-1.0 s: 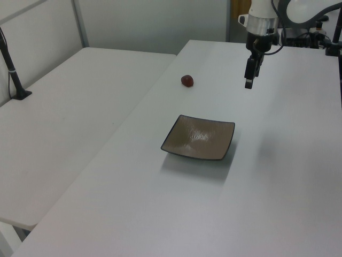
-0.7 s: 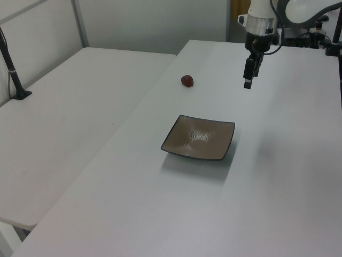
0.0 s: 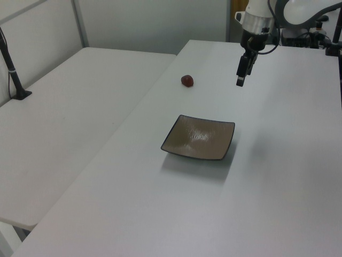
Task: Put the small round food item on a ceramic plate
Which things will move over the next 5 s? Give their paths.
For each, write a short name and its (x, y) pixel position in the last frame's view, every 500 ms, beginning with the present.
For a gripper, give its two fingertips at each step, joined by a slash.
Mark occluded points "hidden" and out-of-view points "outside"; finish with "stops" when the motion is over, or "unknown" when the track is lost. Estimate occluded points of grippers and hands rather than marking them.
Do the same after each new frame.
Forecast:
small round reddish-brown food item: (187, 81) (187, 81) (187, 81) (187, 81) (187, 81) (187, 81) (187, 81) (186, 81) (185, 81) (186, 76) (191, 72)
gripper: (246, 75)/(239, 86) (226, 71)/(215, 79) (206, 66)/(192, 71) (198, 65)/(184, 69) (196, 66)/(182, 70) (192, 71)/(179, 76) (193, 71)/(180, 76) (195, 80)/(183, 86) (188, 82)/(184, 83) (186, 76)/(185, 77) (194, 72)/(192, 73)

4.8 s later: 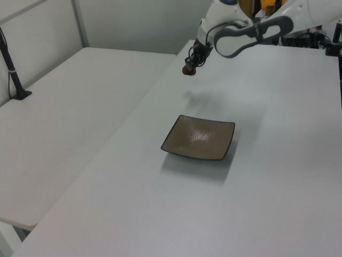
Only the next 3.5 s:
small round reddish-brown food item: (189, 70) (195, 78) (198, 98) (198, 119) (208, 134) (197, 138) stops
gripper: (191, 72)/(189, 73) (197, 78)/(195, 79) (201, 99)/(199, 100) (205, 116)/(199, 122) (208, 112)/(196, 122) (217, 107)/(208, 117) (251, 77)/(248, 89) (255, 71)/(250, 82)

